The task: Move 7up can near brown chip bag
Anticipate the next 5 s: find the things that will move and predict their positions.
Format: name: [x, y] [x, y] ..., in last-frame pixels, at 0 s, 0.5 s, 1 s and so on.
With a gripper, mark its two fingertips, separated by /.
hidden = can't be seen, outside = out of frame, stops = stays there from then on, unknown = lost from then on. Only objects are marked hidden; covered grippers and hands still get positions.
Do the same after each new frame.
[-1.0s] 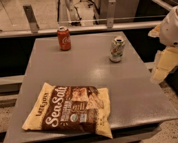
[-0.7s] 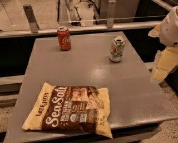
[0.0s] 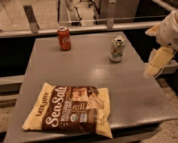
white and green 7up can: [117, 49] [117, 49] [117, 49] [117, 49] [117, 48] [116, 47] [113, 47] [108, 54] [102, 61] [96, 68] [91, 72]
robot gripper: [146, 76]/[146, 33] [138, 69]/[142, 31] [130, 63]/[136, 30] [121, 59]/[128, 30] [115, 54]/[121, 34] [111, 50]/[115, 37] [109, 49]/[112, 36] [105, 57]/[107, 42] [99, 66]/[99, 48] [93, 73]/[91, 56] [89, 78]/[85, 61]

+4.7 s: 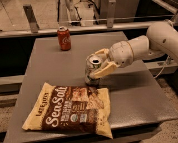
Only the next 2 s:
white and green 7up can: [93, 70] [90, 73] stops
robot gripper: [92, 76]/[88, 59] [88, 80]/[83, 62] [96, 88]/[85, 58] [108, 93]/[93, 52] [119, 86]/[106, 47]

